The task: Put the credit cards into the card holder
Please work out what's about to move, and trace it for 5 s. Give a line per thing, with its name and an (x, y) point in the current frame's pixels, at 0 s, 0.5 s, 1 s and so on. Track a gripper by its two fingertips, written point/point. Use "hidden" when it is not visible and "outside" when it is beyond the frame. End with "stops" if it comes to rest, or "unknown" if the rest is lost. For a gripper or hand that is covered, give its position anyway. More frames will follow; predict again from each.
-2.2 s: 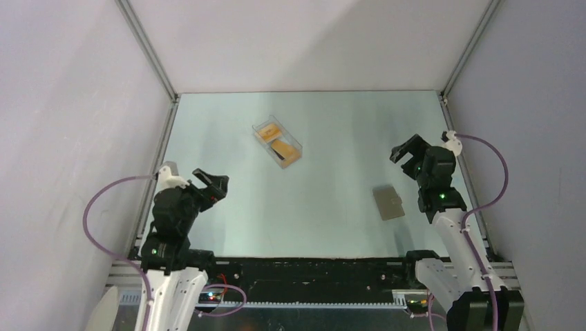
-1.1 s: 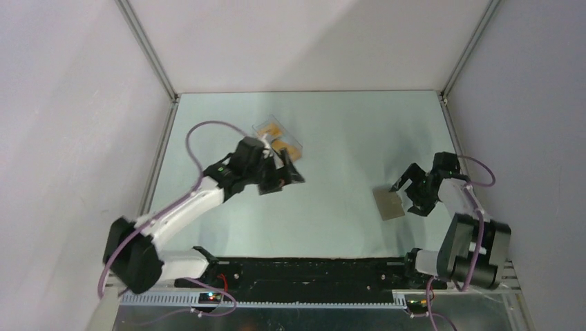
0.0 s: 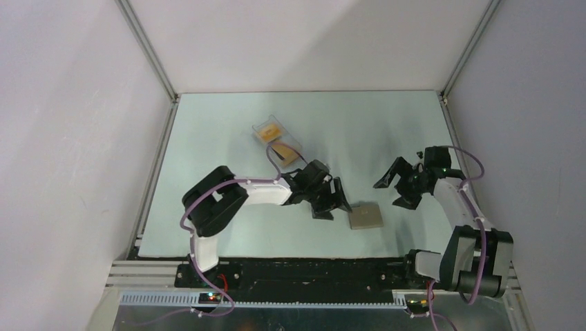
taupe card holder: (364, 216) (354, 207) (337, 188) (321, 176) (320, 173) (334, 171) (343, 177) (336, 186) (335, 183) (332, 185) (312, 181)
robot's left gripper: (333, 217)/(351, 211) (349, 210)/(349, 210) (326, 183)/(326, 183) (305, 170)/(305, 170) (293, 172)/(303, 167) (279, 171)/(292, 163) (291, 173)/(302, 165) (303, 173)/(311, 162) (318, 184)/(326, 177) (330, 183)/(331, 182) (305, 172)/(305, 172)
robot's right gripper: (374, 186)/(392, 202) (361, 208)/(372, 219) (358, 186)/(373, 197) (332, 182)/(338, 190) (322, 175)/(322, 176) (339, 177)/(339, 176) (354, 179)/(355, 177) (341, 191)/(341, 190) (341, 182)/(341, 182) (337, 186)/(337, 186) (331, 194)/(344, 165)

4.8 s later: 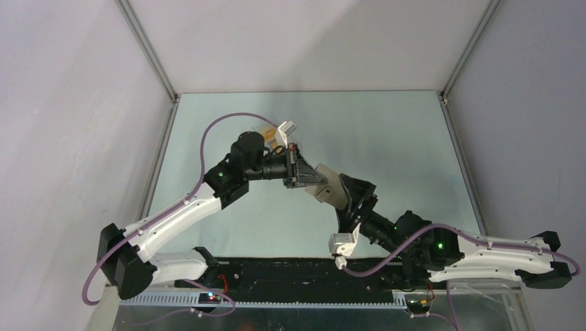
taupe card holder: (330, 186) (289, 174) (285, 174) (291, 175) (292, 174) (291, 173) (291, 169) (294, 171) (292, 175) (311, 195) (314, 193)
robot's left gripper: (326, 180)/(326, 180) (284, 168)/(284, 168) (280, 170)/(280, 170) (286, 169)/(286, 169) (288, 169)/(288, 169) (288, 169)/(288, 169) (289, 164)/(289, 164) (294, 170)/(294, 170) (286, 171)/(286, 171) (310, 188)/(310, 188) (307, 178)/(317, 185)
robot's right gripper: (332, 195)/(338, 176) (330, 180)/(348, 154) (308, 182)/(309, 177) (294, 177)/(296, 176) (292, 183)/(296, 182) (292, 181)/(298, 180) (289, 176)/(290, 176) (285, 191)/(285, 191) (321, 205)/(328, 184) (322, 197)/(327, 183) (318, 196)/(318, 196)

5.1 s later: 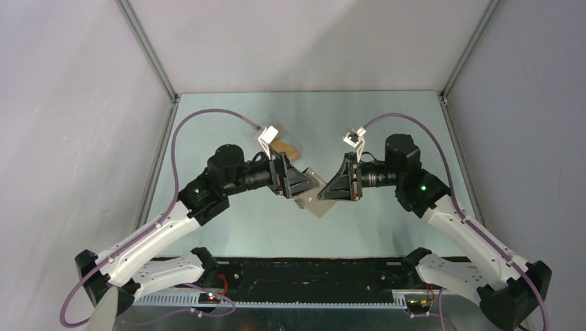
taupe card holder: (314, 193) (325, 177) (323, 178) (309, 192) (304, 194) (302, 192) (301, 190) (305, 184) (322, 171) stops
robot's left gripper: (305, 175)/(318, 182) (302, 183)/(312, 184) (309, 182)/(309, 182) (298, 180)/(298, 180) (290, 178)/(290, 178) (284, 169)/(284, 169) (289, 173)/(289, 173) (266, 170)/(291, 168) (281, 187)/(296, 185) (299, 177)/(306, 176) (295, 178)/(301, 179)
robot's right gripper: (318, 194)/(318, 194) (331, 180)/(331, 179) (332, 179)/(332, 179) (330, 175)/(347, 169) (323, 185)/(339, 178) (303, 196)/(322, 180) (302, 188)/(315, 176) (317, 172)/(317, 172) (331, 169)/(331, 169) (331, 172)/(331, 172) (331, 174)/(331, 174)

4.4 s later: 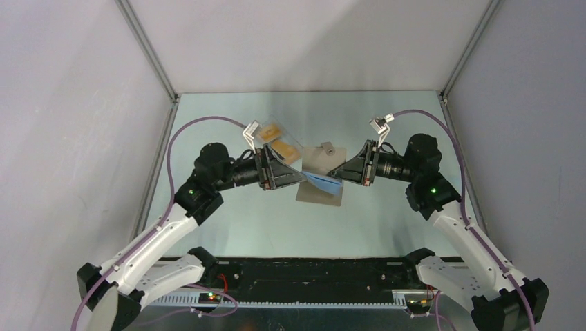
taupe card holder: (321, 175) (323, 176) (324, 177) (326, 176) (315, 187) (315, 184) (317, 182) (320, 191) (320, 190) (322, 185) (324, 177)
robot's left gripper: (299, 176)/(306, 176) (296, 178)/(301, 179) (300, 181)/(306, 182) (314, 191)/(314, 191) (306, 192)/(306, 192) (307, 187)/(307, 187) (309, 197)/(309, 197) (312, 209)/(312, 209) (310, 208)/(310, 208) (309, 205)/(309, 205) (307, 192)/(307, 192)
robot's right gripper: (331, 172)/(331, 172) (331, 173)/(331, 173) (332, 174)/(332, 174) (334, 169)/(335, 169) (342, 172)/(352, 165) (323, 209)/(323, 208) (317, 185)/(333, 172) (320, 182)/(334, 170) (320, 184)/(322, 180) (325, 182)/(325, 182) (327, 179)/(327, 179)

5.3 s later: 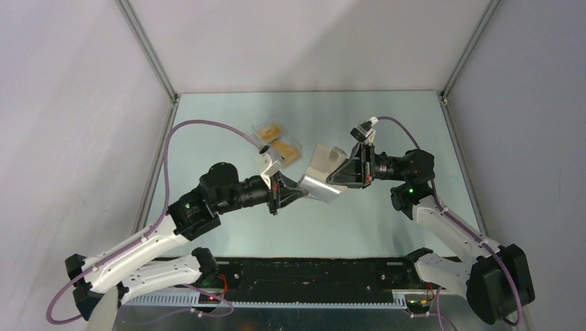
robot's left gripper: (306, 188)/(306, 188) (298, 182)/(298, 182) (311, 188)/(311, 188) (315, 185)/(315, 185) (316, 183)/(316, 183) (317, 183)/(317, 183) (310, 187)/(315, 176) (295, 183)/(306, 179) (307, 179)/(313, 179) (296, 183)/(308, 183) (307, 181)/(315, 179)
robot's right gripper: (327, 179)/(327, 179) (341, 170)/(336, 174) (344, 185)/(347, 188) (342, 185)/(346, 190) (338, 183)/(341, 188) (334, 176)/(335, 178) (333, 173)/(333, 173) (335, 177)/(335, 177) (336, 185)/(336, 185) stops

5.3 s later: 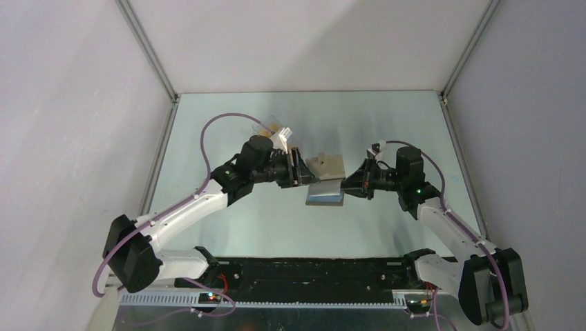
taupe card holder: (325, 179) (325, 180) (329, 175) (330, 170) (331, 168) (332, 169) (333, 170) stops
robot's left gripper: (310, 181)/(319, 179) (310, 182)/(321, 181) (302, 197)/(313, 192) (314, 189)/(320, 186) (319, 186)/(322, 184) (325, 189)/(325, 189) (325, 188)/(325, 188) (326, 189)/(326, 189) (327, 192)/(327, 192) (307, 191)/(317, 185) (313, 187)/(322, 180)
robot's right gripper: (335, 187)/(335, 187) (335, 188)/(335, 188) (339, 181)/(339, 181) (339, 177)/(339, 177) (339, 175)/(339, 175) (339, 176)/(339, 176) (339, 173)/(340, 181) (337, 169)/(339, 179) (337, 170)/(337, 170) stops

